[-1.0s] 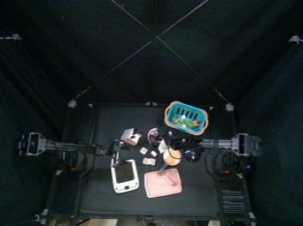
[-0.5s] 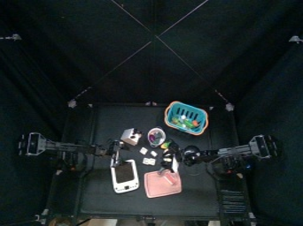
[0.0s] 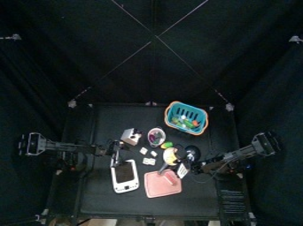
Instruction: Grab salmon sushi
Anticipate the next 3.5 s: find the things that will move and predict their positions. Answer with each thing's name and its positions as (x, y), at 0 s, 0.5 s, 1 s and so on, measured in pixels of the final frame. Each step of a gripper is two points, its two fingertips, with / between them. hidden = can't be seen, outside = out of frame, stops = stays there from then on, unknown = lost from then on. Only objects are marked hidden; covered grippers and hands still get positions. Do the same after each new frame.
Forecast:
robot's right gripper: (169, 170)/(174, 163) (172, 179)/(177, 171) (170, 184)/(175, 176) (169, 185)/(174, 177) (168, 184)/(173, 176) stops

